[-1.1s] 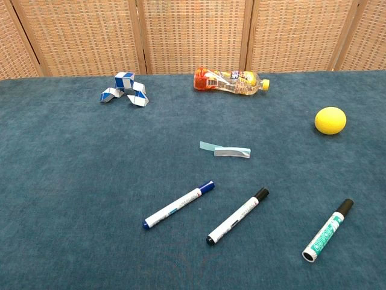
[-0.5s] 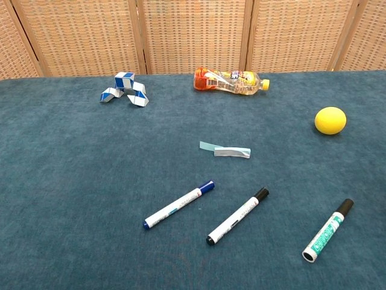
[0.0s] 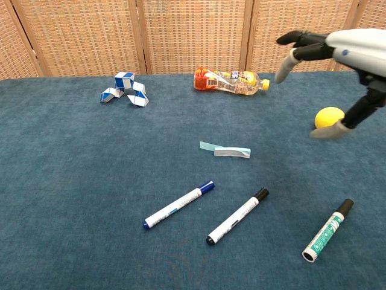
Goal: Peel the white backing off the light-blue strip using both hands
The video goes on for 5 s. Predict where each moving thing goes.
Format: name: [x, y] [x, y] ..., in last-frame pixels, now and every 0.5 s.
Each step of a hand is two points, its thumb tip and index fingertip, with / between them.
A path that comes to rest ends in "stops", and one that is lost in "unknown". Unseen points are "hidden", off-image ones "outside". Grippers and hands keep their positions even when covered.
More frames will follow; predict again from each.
light-blue strip: [213, 148] [213, 148] [213, 148] [213, 148] [213, 148] [213, 149] [212, 150] [197, 133] [184, 118] [173, 122] [171, 121]
white backing paper: [232, 152] [232, 152] [232, 152] [232, 152] [232, 152] [232, 152] [232, 150] [219, 133] [208, 118] [196, 122] [194, 121]
left robot hand: outside outside outside outside outside outside outside outside [30, 102]/[56, 25] [111, 113]/[132, 70] [137, 130]/[145, 101]
right robot hand: [312, 135]/[278, 82] [220, 152]/[212, 121] [227, 144]/[220, 127] [238, 152]/[233, 138] [236, 153]/[233, 142] [237, 151]/[236, 145] [236, 149]/[235, 146] [224, 131]/[222, 128] [214, 116]/[211, 112] [203, 119]/[200, 115] [200, 119]/[198, 115]

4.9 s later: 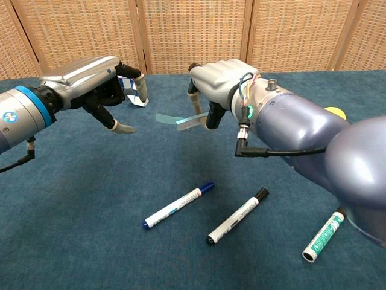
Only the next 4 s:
light-blue strip: [172, 120] [168, 123] [168, 124] [168, 123] [171, 124] [172, 123] [154, 114] [93, 110] [83, 130]
white backing paper: [195, 121] [191, 123] [191, 125] [192, 125] [192, 126] [193, 125] [198, 124] [204, 124] [203, 144]
left robot hand: [133, 130]/[144, 101] [150, 129]/[153, 104] [162, 126]/[163, 109] [172, 129]/[168, 118] [177, 126]/[172, 118] [178, 123]/[174, 119] [157, 116]/[153, 113] [94, 110]/[93, 94] [48, 94]/[51, 34]
right robot hand: [201, 118]/[199, 115] [197, 120]/[195, 117] [197, 123]/[195, 120] [197, 123]/[195, 119] [198, 124]/[196, 120] [199, 122]/[197, 119] [204, 122]/[202, 117] [210, 122]/[208, 118] [215, 114]/[200, 63]

